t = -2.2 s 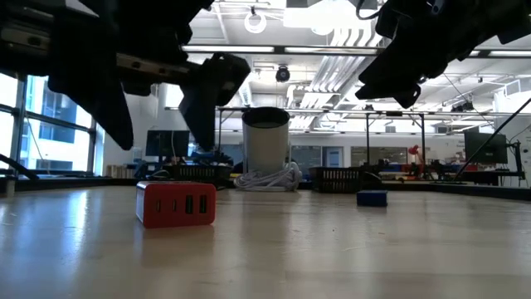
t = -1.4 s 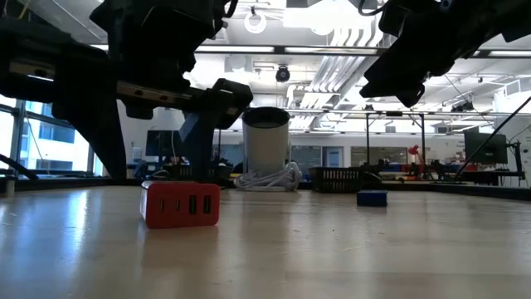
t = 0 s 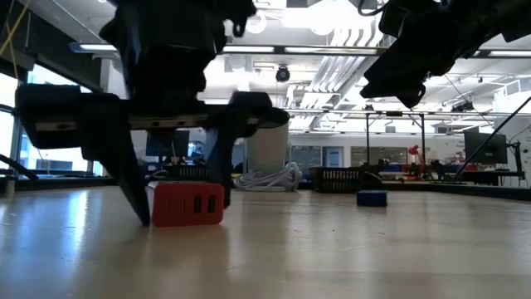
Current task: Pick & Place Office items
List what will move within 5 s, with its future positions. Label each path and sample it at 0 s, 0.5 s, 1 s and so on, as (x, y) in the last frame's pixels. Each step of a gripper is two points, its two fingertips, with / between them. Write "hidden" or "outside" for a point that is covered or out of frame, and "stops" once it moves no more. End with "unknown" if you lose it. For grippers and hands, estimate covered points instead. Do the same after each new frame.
red USB charger block: (185, 204) (200, 202) (222, 174) (263, 92) (277, 56) (280, 48) (279, 42) (277, 27) (282, 25) (298, 36) (309, 26)
robot's left gripper: (223, 207)/(151, 222) (229, 217)/(171, 228) (246, 188)/(209, 202) (279, 85)/(266, 104) (292, 48)/(286, 70) (300, 38)/(295, 60) (302, 36)/(298, 58) (307, 18)/(306, 44) outside outside outside/(262, 12)
robot's right gripper: (364, 80)/(360, 95) (372, 76)/(366, 91) (370, 76)/(365, 91) (333, 30)/(331, 51) (295, 40)/(296, 60) (292, 33)/(293, 53) (289, 31)/(289, 46) (288, 18)/(288, 33) (291, 36)/(291, 49) (311, 20)/(310, 33) outside/(325, 11)

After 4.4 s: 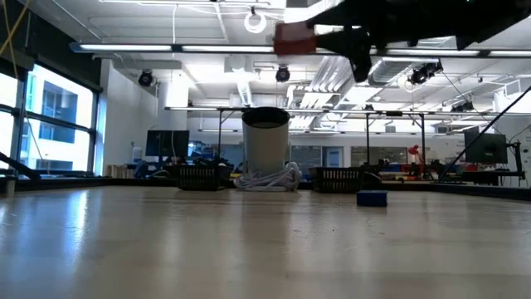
red USB charger block: (295, 38) (307, 28) (318, 18) (311, 7) (289, 0) hidden hidden hidden hidden hidden hidden
robot's left gripper: outside outside/(250, 18) (221, 13)/(235, 13) (225, 8)/outside outside outside outside outside outside outside outside
robot's right gripper: (305, 23)/(304, 36) outside/(324, 11) outside outside/(321, 1) outside outside outside outside outside outside outside

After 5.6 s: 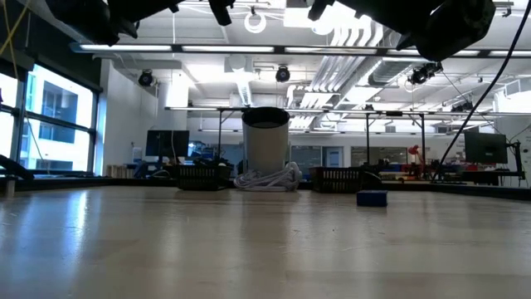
red USB charger block: hidden hidden hidden hidden (268, 8) (272, 10) (275, 7) (277, 11) (278, 8) (280, 4) (281, 2)
robot's left gripper: outside outside outside outside outside (273, 3)/outside outside (279, 2)/outside outside outside outside
robot's right gripper: outside outside outside outside outside outside/(288, 0) outside outside outside outside outside

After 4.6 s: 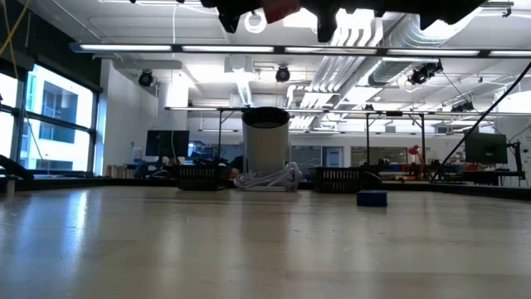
red USB charger block: (280, 3) (281, 2) (282, 1) (281, 2) (280, 3) (280, 1) (280, 2) (279, 2) (284, 19) (296, 59) (313, 97)
robot's right gripper: outside outside outside/(268, 0) outside/(268, 3) outside/(269, 8) outside/(268, 4) outside/(269, 2) outside/(271, 4) (278, 6)/(277, 18) (289, 37)/(291, 44) (306, 83)/(309, 87)

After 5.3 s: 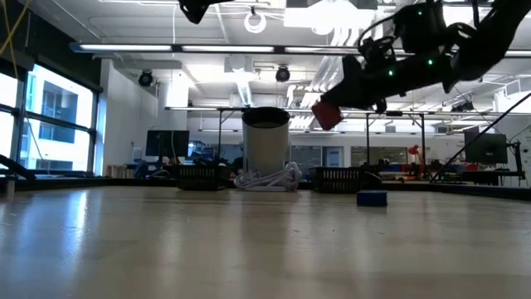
red USB charger block: (327, 115) (328, 128) (330, 142) (331, 153) (330, 157) (329, 165) (330, 179) stops
robot's left gripper: outside outside outside outside outside outside outside outside outside (194, 12)/outside (187, 26)/(174, 7)
robot's right gripper: (321, 98)/(325, 101) (322, 120)/(327, 123) (325, 135)/(330, 137) (325, 140)/(331, 142) (324, 143)/(330, 146) (321, 147)/(328, 150) (313, 136)/(321, 142) (319, 38)/(317, 48) (358, 52)/(352, 58) (369, 114)/(358, 118) (361, 142)/(355, 150)

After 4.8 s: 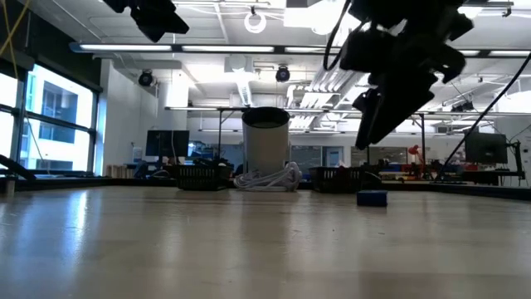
robot's right gripper: (369, 142)/(359, 147) (326, 127)/(326, 137) (294, 93)/(294, 105) (314, 124)/(321, 138) (343, 133)/(345, 150) (365, 184)/(364, 189) (369, 190)/(369, 187) (374, 191)/(374, 184) (367, 191)/(371, 189) (377, 217)/(380, 211) (375, 214)/(379, 210)

